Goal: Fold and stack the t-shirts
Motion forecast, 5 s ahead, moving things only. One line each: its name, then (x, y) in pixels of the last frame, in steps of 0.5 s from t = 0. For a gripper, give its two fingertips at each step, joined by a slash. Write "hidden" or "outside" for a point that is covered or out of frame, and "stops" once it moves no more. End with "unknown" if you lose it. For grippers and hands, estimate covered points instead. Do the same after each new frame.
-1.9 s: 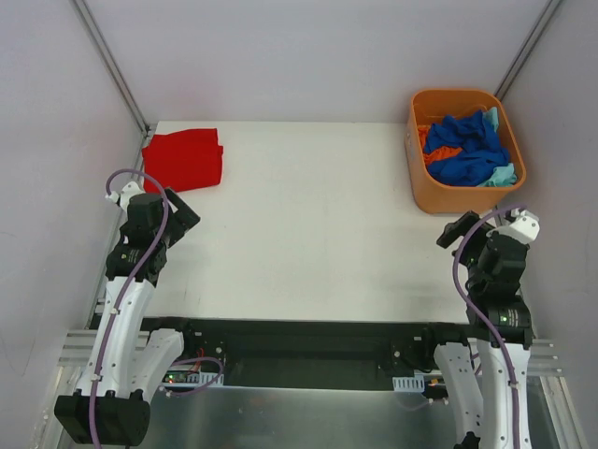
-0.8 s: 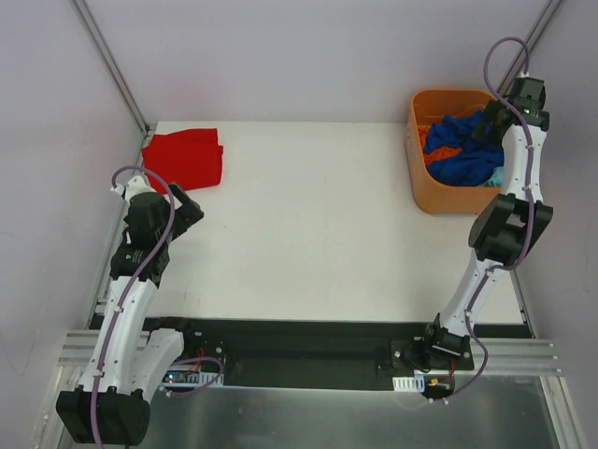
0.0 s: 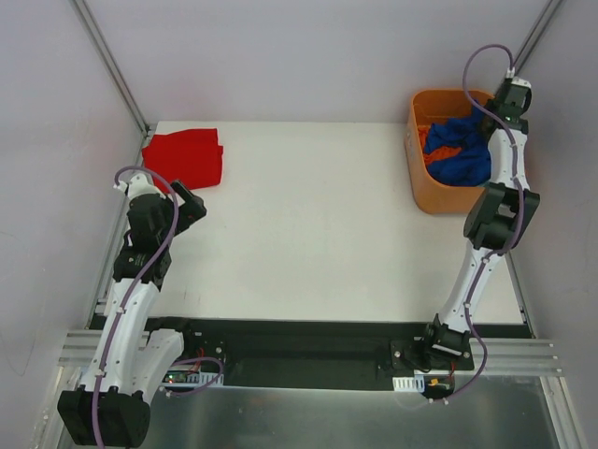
blue t-shirt: (466, 149) (429, 102) (335, 145) (312, 237) (313, 256) (313, 256) (314, 255) (311, 248) (347, 235) (389, 237) (317, 238)
robot's left gripper: (170, 216)/(199, 198) (183, 216)/(210, 202) (199, 222)/(222, 209) (196, 248)/(220, 228) (225, 263)/(250, 246) (243, 258)/(258, 249) (253, 249)/(253, 249) (250, 234)/(251, 234) (215, 192)/(216, 192) (145, 214)/(146, 215) (188, 126)/(189, 125)
robot's right gripper: (486, 129)/(488, 129) (486, 18)/(490, 18) (382, 27)/(385, 25) (367, 197)/(399, 197) (366, 186)/(399, 184) (366, 192)/(396, 188) (366, 179)/(395, 177) (379, 184)/(379, 184) (431, 120)/(431, 120) (539, 179)/(539, 179) (406, 107)/(406, 107)

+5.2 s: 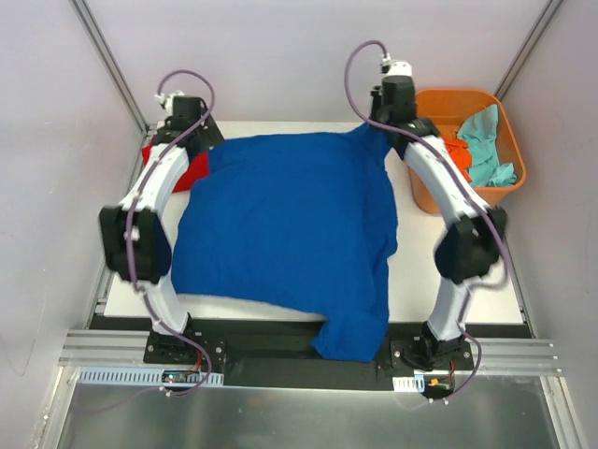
blue t-shirt: (294, 229) (308, 229) (313, 229) (313, 229) (312, 213) (312, 210) (312, 210) (312, 210) (312, 211) (312, 221) (316, 241)
robot's left gripper: (187, 152)/(214, 139) (185, 158)/(217, 145) (187, 261)/(214, 239) (181, 285)/(203, 260) (177, 280)/(199, 254) (184, 275)/(198, 257) (198, 262)/(199, 261) (198, 263)/(199, 262) (198, 264)/(199, 263) (191, 275)/(191, 274) (190, 297)/(191, 296)
robot's right gripper: (375, 114)/(381, 115) (355, 140)/(386, 137) (355, 235)/(387, 232) (359, 260)/(390, 259) (358, 220)/(386, 223) (352, 222)/(383, 220) (353, 270)/(384, 261) (340, 311)/(362, 297) (344, 310)/(350, 306) (368, 316)/(368, 316) (385, 342)/(385, 342)

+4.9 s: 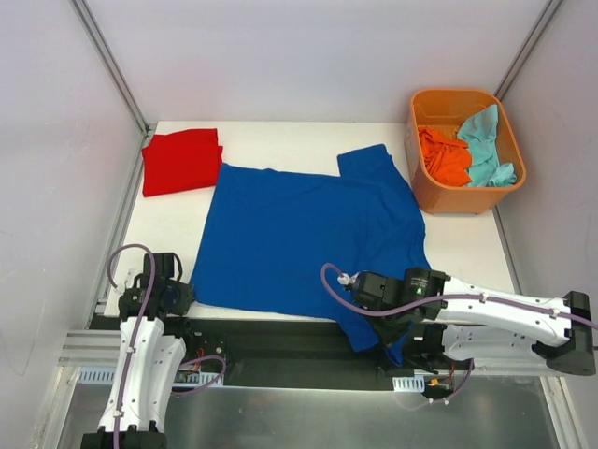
blue t-shirt: (316, 242) (316, 234) (316, 225) (316, 222) (316, 222) (316, 223) (316, 223) (316, 223) (315, 226) (313, 245) (311, 254)
robot's left gripper: (191, 298)/(192, 297) (191, 278)/(191, 277) (194, 246)/(194, 245) (199, 235)/(199, 234) (185, 238)/(199, 208) (217, 239)/(240, 216) (217, 245)/(241, 225) (215, 244)/(240, 223) (221, 248)/(246, 229) (214, 287)/(235, 262) (190, 251)/(213, 225)
robot's right gripper: (384, 343)/(384, 343) (395, 292)/(395, 292) (393, 246)/(393, 246) (386, 216)/(387, 216) (362, 208)/(389, 193) (342, 244)/(372, 242) (320, 224)/(347, 224) (320, 209)/(348, 209) (347, 257)/(376, 254) (346, 285)/(375, 277) (347, 239)/(379, 233)

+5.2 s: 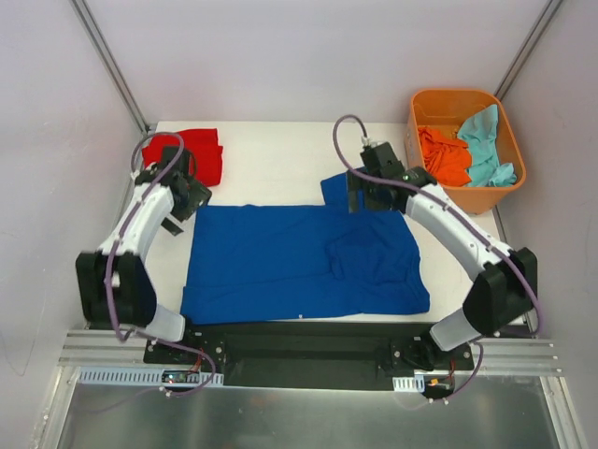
blue t-shirt: (310, 257) (310, 257) (310, 257) (310, 257) (310, 257) (310, 257) (310, 257) (310, 258) (310, 256) (311, 238) (311, 246)
robot's left gripper: (181, 229)/(204, 204) (189, 202)/(205, 191) (197, 203)/(200, 201) (198, 207)/(199, 207) (198, 212)/(198, 212) (196, 207)/(197, 207) (189, 208)/(202, 199) (197, 206)/(204, 201) (197, 209)/(198, 209) (192, 186)/(192, 186) (192, 213)/(193, 213)
robot's right gripper: (355, 207)/(387, 204) (356, 174)/(384, 172) (350, 169)/(376, 168) (346, 169)/(371, 169) (352, 173)/(363, 173) (357, 177)/(358, 177) (355, 178)/(356, 178) (356, 184)/(357, 184) (359, 176)/(360, 176) (369, 131)/(370, 131) (360, 184)/(362, 184)

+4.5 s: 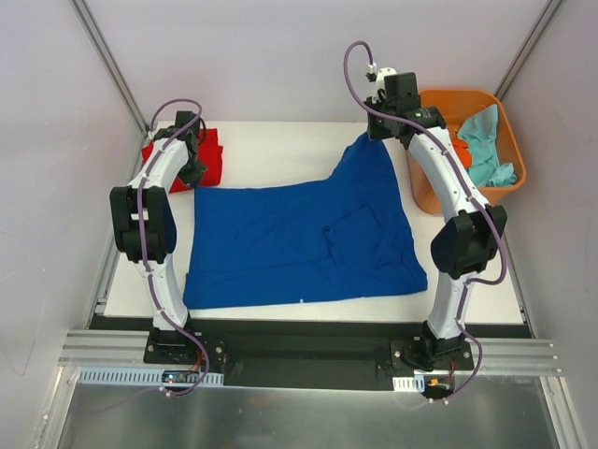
blue t-shirt: (311, 238) (311, 246) (310, 253) (311, 254) (311, 254) (311, 254) (310, 256) (307, 260) (306, 261) (306, 262) (302, 258)
robot's left gripper: (192, 186)/(192, 186) (192, 213)/(193, 213) (196, 240)/(196, 240) (196, 240)/(196, 239) (196, 240)/(197, 240) (196, 240)/(197, 240) (196, 240)/(196, 239) (192, 244)/(193, 244) (188, 244)/(189, 243) (177, 283)/(201, 258) (201, 253)/(227, 232)
robot's right gripper: (369, 131)/(370, 131) (360, 184)/(362, 184) (382, 223)/(385, 222) (357, 205)/(372, 203) (354, 216)/(370, 216) (356, 222)/(363, 222) (363, 225)/(363, 225) (385, 232)/(385, 232) (396, 236)/(396, 236) (367, 285)/(393, 268) (334, 257)/(364, 250)

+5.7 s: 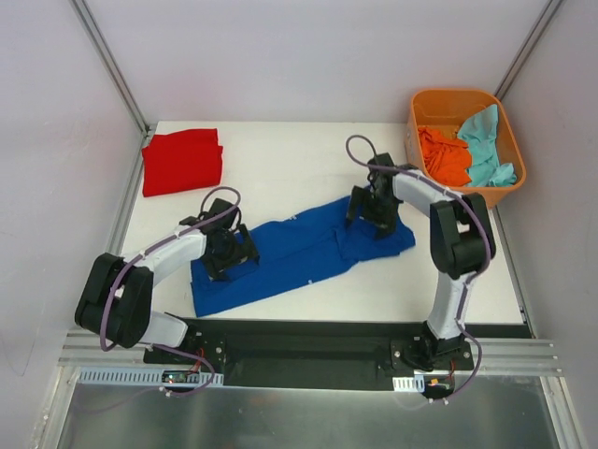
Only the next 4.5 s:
blue t-shirt: (297, 252) (302, 236) (305, 233) (306, 234) (306, 234) (306, 234) (306, 235) (303, 218) (301, 207) (301, 203)
robot's left gripper: (230, 278)/(258, 263) (292, 289)/(323, 279) (325, 289)/(357, 283) (279, 301)/(311, 300) (270, 330)/(290, 329) (287, 333)/(289, 333) (283, 338)/(284, 338) (289, 287)/(290, 287) (282, 225)/(282, 224) (278, 207)/(279, 207)
robot's right gripper: (347, 228)/(375, 237) (310, 167)/(330, 178) (296, 153)/(315, 164) (351, 161)/(380, 168) (363, 300)/(391, 300) (344, 327)/(366, 325) (348, 333)/(349, 333) (344, 280)/(345, 280) (332, 219)/(333, 219) (330, 204)/(332, 204)

